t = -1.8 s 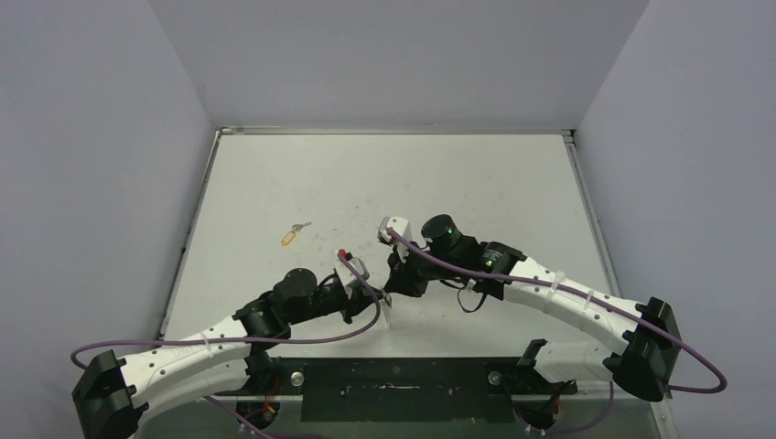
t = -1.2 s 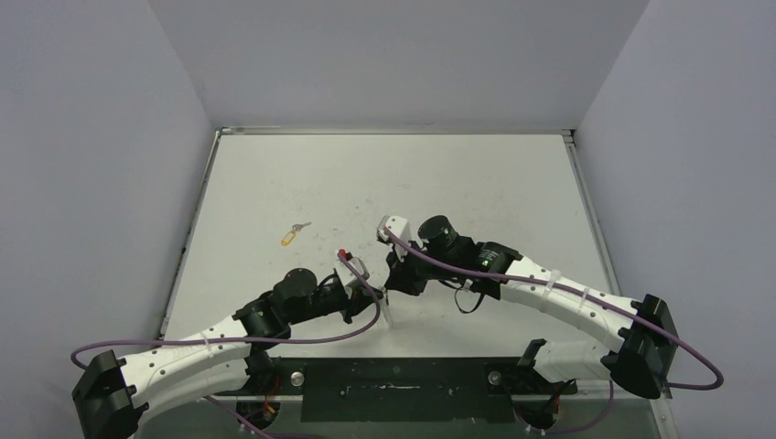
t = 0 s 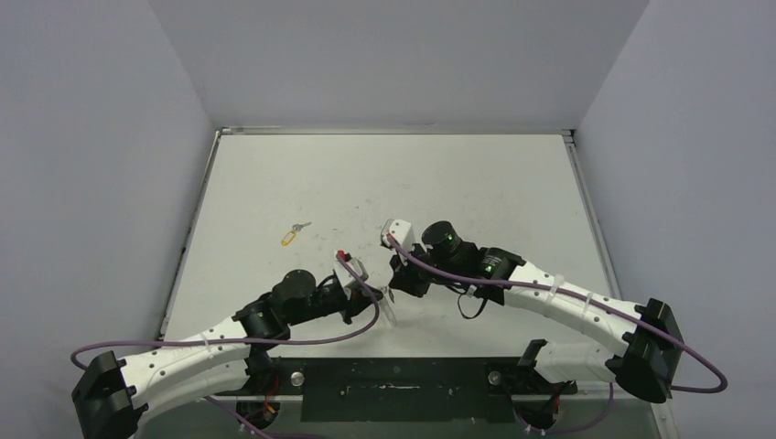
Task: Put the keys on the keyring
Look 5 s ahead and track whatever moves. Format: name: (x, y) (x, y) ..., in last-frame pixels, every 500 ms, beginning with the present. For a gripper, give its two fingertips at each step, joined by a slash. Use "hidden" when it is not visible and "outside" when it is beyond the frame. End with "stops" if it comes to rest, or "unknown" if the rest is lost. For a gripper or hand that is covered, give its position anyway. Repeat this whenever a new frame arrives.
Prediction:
silver keyring plate: (387, 308) (387, 309) (386, 314) (383, 322) (386, 327) (387, 326) (389, 323) (391, 321) (388, 324) stops
key with black tag: (390, 296) (390, 296) (387, 297) (387, 308) (388, 314) stops
robot's left gripper: (381, 292)/(382, 295) (381, 292)/(382, 294) (381, 293)/(382, 296) (380, 304)/(381, 307) (383, 309)/(383, 312) (383, 308)/(384, 311) (376, 294)/(379, 308) (375, 291)/(380, 307) (383, 295)/(385, 305) stops
robot's right gripper: (391, 283)/(392, 281) (391, 284)/(392, 282) (391, 294)/(409, 258) (393, 315)/(398, 274) (387, 308)/(385, 296) (386, 307)/(385, 304) stops

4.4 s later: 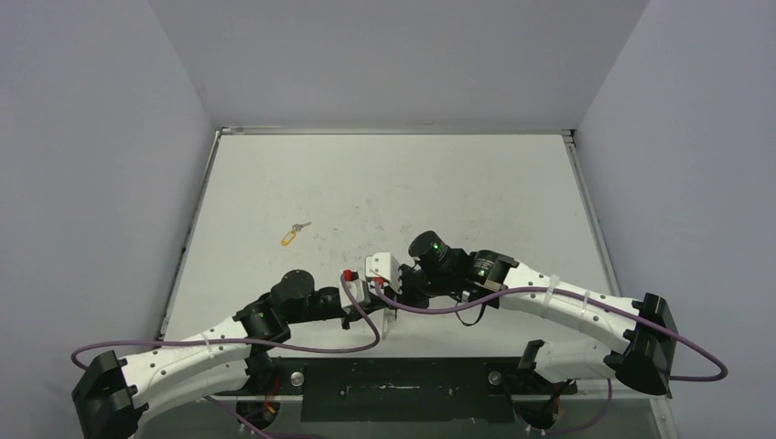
robot's right gripper: (389, 306)/(389, 303) (388, 307)/(388, 304) (387, 306)/(387, 303) (384, 307)/(384, 285) (392, 307)/(390, 286) (387, 302)/(386, 298) (390, 302)/(390, 299) (387, 307)/(386, 296) (389, 303)/(388, 289) (385, 299)/(385, 296) (387, 300)/(387, 297)

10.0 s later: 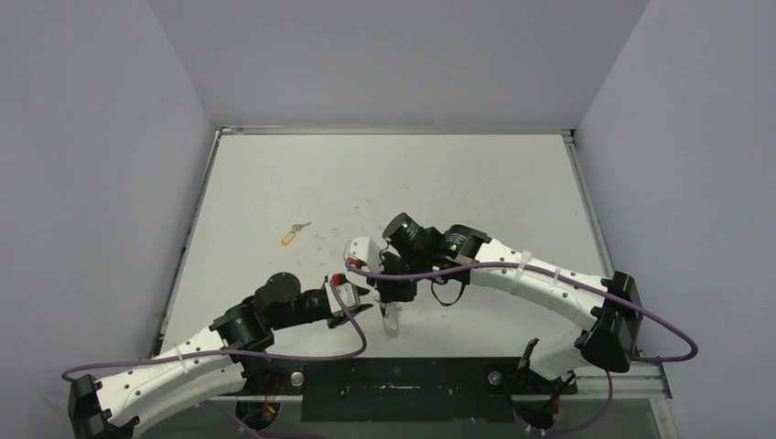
silver keyring plate: (389, 318) (385, 317) (382, 317) (377, 317) (374, 317) (373, 317) (373, 317) (373, 317) (374, 317) (376, 318) (385, 312)
robot's right gripper: (383, 300)/(383, 297) (381, 302)/(381, 299) (383, 301)/(383, 298) (390, 289)/(393, 268) (382, 297)/(381, 284) (380, 294)/(380, 292) (377, 304)/(377, 301) (385, 305)/(385, 282) (374, 299)/(374, 288) (377, 298)/(377, 295) (387, 296)/(387, 293)

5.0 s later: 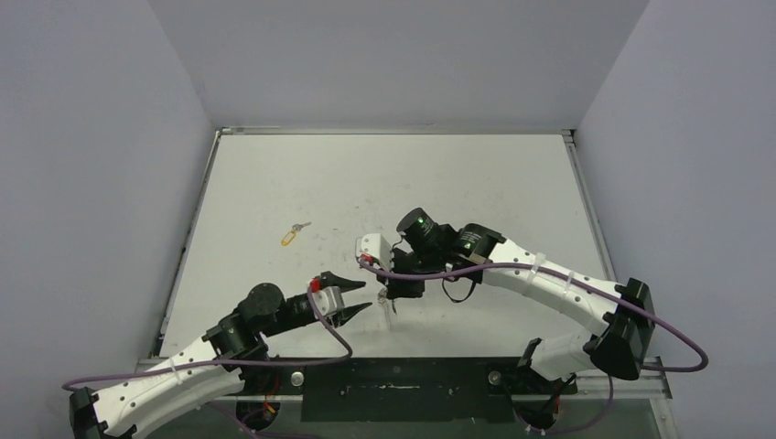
robot's left gripper: (366, 284)/(371, 301) (377, 293)/(379, 300) (382, 294)/(383, 300) (383, 297)/(383, 300) (377, 297)/(378, 300) (377, 296)/(378, 299) (377, 297)/(378, 300) (376, 296)/(377, 300) (376, 296)/(377, 300) (372, 290)/(376, 303) (362, 284)/(369, 305)

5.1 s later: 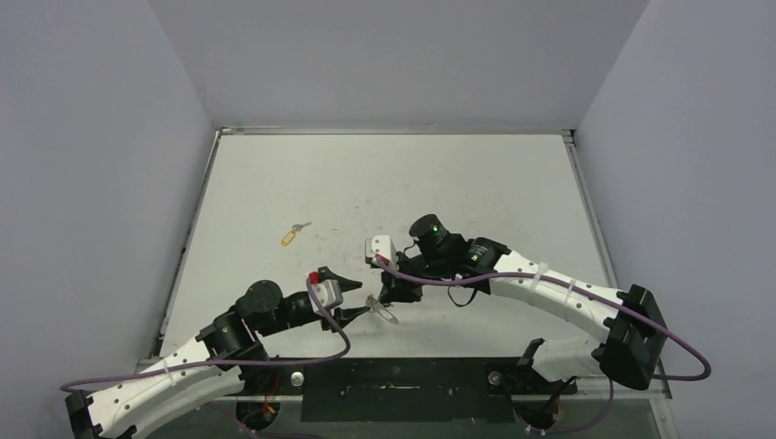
silver keyring plate: (382, 310) (369, 306) stops
key with black tag: (384, 303) (381, 298) (380, 298) (379, 298) (376, 298) (366, 298) stops
robot's left gripper: (362, 284)/(370, 306) (355, 287)/(364, 306) (359, 287)/(366, 299) (363, 283)/(368, 294) (365, 287)/(367, 290) (358, 288)/(360, 291) stops
robot's right gripper: (381, 300)/(380, 296) (375, 293)/(376, 290) (372, 292)/(373, 289) (372, 293)/(373, 290) (372, 292)/(373, 289) (372, 298)/(377, 281) (364, 290)/(366, 278) (366, 289)/(367, 286) (368, 290)/(369, 288) (370, 294)/(370, 292) (374, 304)/(378, 286)

